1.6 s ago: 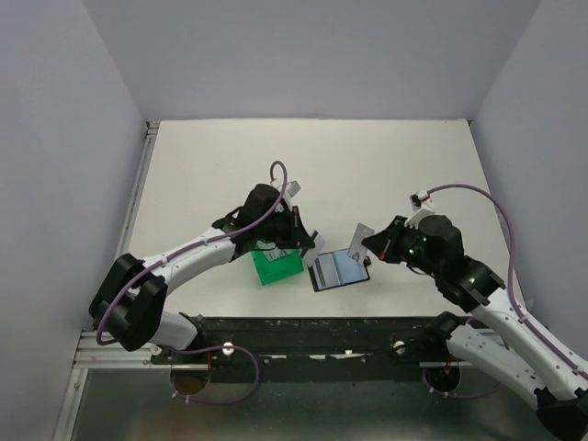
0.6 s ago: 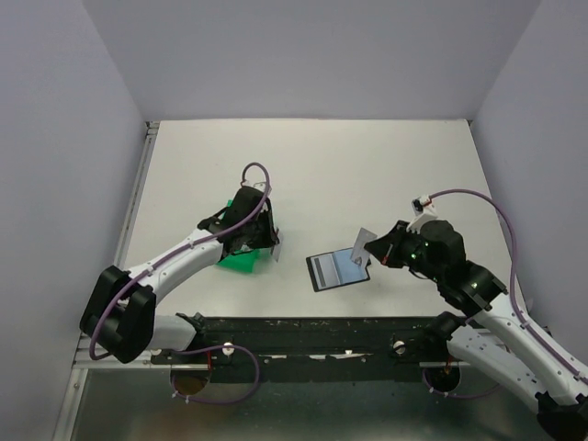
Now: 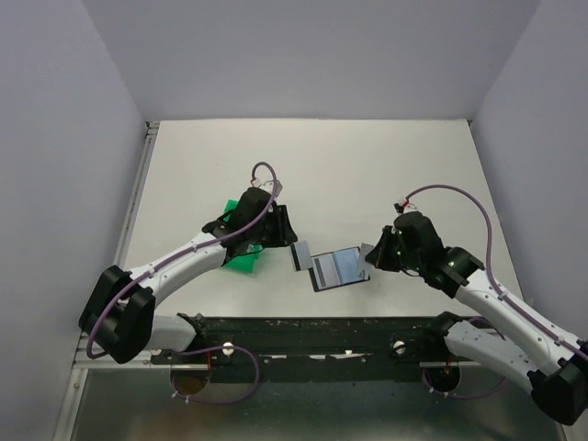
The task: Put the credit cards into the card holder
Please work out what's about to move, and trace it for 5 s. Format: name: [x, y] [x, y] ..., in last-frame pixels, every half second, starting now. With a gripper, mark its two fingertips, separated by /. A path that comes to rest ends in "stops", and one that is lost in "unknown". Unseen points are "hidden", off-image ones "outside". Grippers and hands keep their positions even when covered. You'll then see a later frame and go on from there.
silver credit card: [366, 259] [353, 256] [341, 252] [334, 251] [332, 245] [339, 246] [357, 261] [366, 267] stops
robot's left gripper: [289, 238]/[298, 238] [321, 247]/[326, 247] [330, 250]/[330, 249] [331, 250]/[331, 250] [330, 244]/[330, 244] [328, 241]/[329, 242] [318, 259]/[320, 259] [315, 278]/[315, 278] stops
robot's right gripper: [368, 257]/[368, 257] [349, 250]/[349, 250] [343, 248]/[343, 248] [338, 246]/[338, 246] [335, 239]/[335, 238] [345, 232]/[345, 232] [356, 256]/[356, 256] [365, 261]/[365, 261] stops

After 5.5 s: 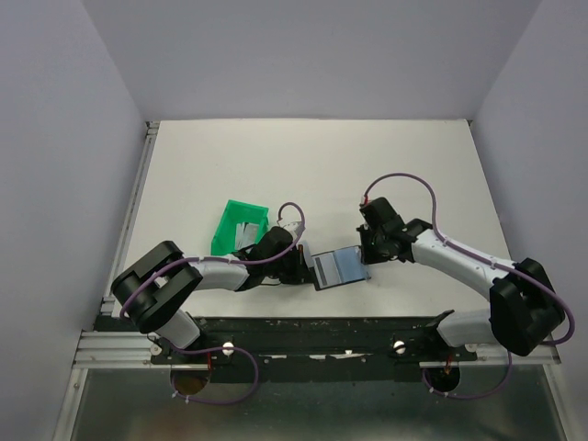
silver credit card: [364, 267] [363, 267] [365, 265] [368, 265] [366, 266] [360, 268] [353, 270] [344, 272] [342, 274] [362, 272] [369, 274]
robot's left gripper: [315, 280]/[315, 280] [316, 279]/[316, 279] [316, 279]/[316, 279] [316, 279]/[316, 279] [316, 279]/[316, 279] [316, 279]/[316, 279] [317, 279]/[317, 279] [317, 279]/[317, 279] [318, 273]/[318, 273] [336, 257]/[336, 257] [349, 259]/[349, 259]
robot's right gripper: [363, 260]/[363, 260] [358, 263]/[358, 263] [358, 260]/[358, 260] [368, 258]/[368, 258] [364, 258]/[364, 258] [361, 260]/[361, 260] [348, 265]/[348, 265] [341, 265]/[341, 265] [339, 268]/[339, 268] [362, 260]/[362, 260] [370, 264]/[370, 264]

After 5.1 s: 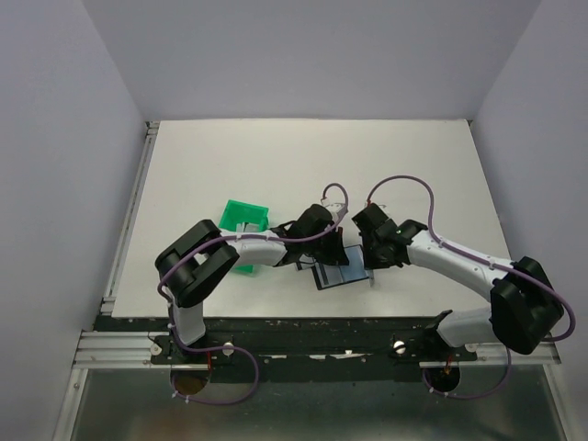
silver credit card: [370, 275] [370, 274] [370, 275] [368, 273] [367, 270] [363, 270] [359, 273] stops
robot's left gripper: [349, 262]/[349, 262] [353, 261]/[353, 261] [355, 262]/[355, 262] [349, 269]/[349, 269] [336, 271]/[336, 271] stops
robot's right gripper: [371, 265]/[371, 265] [370, 263]/[370, 263] [369, 266]/[369, 266] [369, 266]/[369, 266] [369, 267]/[369, 267] [365, 264]/[365, 264] [358, 269]/[358, 269] [361, 269]/[361, 269] [355, 267]/[355, 267] stops

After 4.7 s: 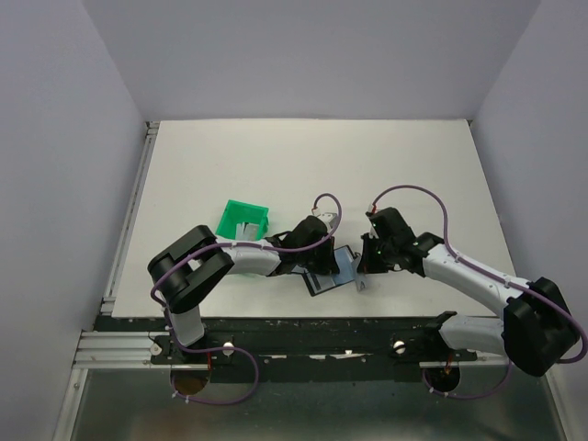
silver credit card: [360, 275] [356, 274] [351, 273] [354, 269] [356, 267] [357, 266] [357, 266] [357, 266] [357, 266] [359, 265] [361, 262]
robot's left gripper: [339, 271]/[339, 271] [339, 271]/[339, 271] [339, 271]/[339, 271] [339, 271]/[339, 271] [339, 271]/[339, 271] [345, 265]/[345, 265] [348, 264]/[348, 264] [346, 266]/[346, 266] [338, 271]/[338, 271] [327, 276]/[327, 276] [327, 276]/[327, 276]

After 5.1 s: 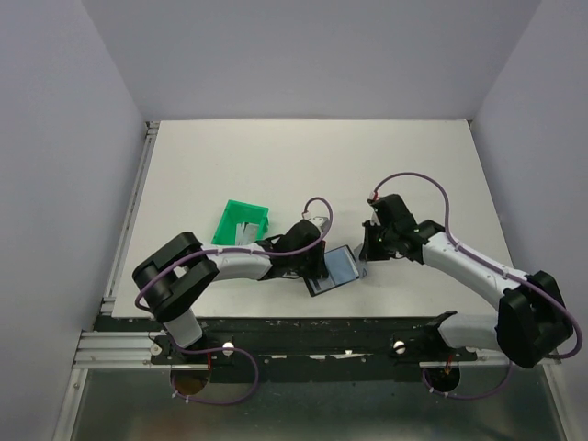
silver credit card: [361, 262] [361, 265] [360, 267] [359, 267] [359, 266] [359, 266] [361, 257] [353, 264] [351, 266] stops
robot's left gripper: [327, 276]/[327, 276] [331, 268]/[331, 268] [343, 264]/[343, 264] [336, 271]/[336, 271] [332, 274]/[332, 274] stops
robot's right gripper: [361, 257]/[361, 257] [361, 261]/[361, 261] [360, 262]/[360, 262] [360, 262]/[360, 262] [360, 262]/[360, 262] [360, 262]/[360, 262] [361, 253]/[361, 253] [353, 259]/[353, 259] [351, 263]/[351, 263] [347, 264]/[347, 264] [341, 263]/[341, 263]

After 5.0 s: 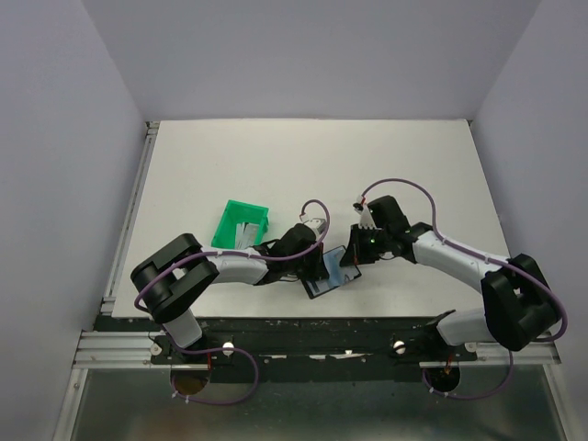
silver credit card: [347, 267] [343, 266] [337, 266] [334, 266] [339, 265] [343, 265] [348, 272] [350, 276] stops
robot's left gripper: [329, 276]/[329, 276] [322, 279]/[322, 279] [316, 275]/[316, 275] [310, 274]/[310, 274] [310, 276]/[310, 276] [315, 273]/[315, 273] [318, 273]/[318, 273] [321, 266]/[321, 266] stops
robot's right gripper: [341, 263]/[341, 263] [338, 263]/[338, 263] [333, 261]/[333, 261] [330, 261]/[330, 261] [335, 259]/[335, 259] [341, 259]/[341, 259] [346, 267]/[346, 267] [348, 272]/[348, 272] stops

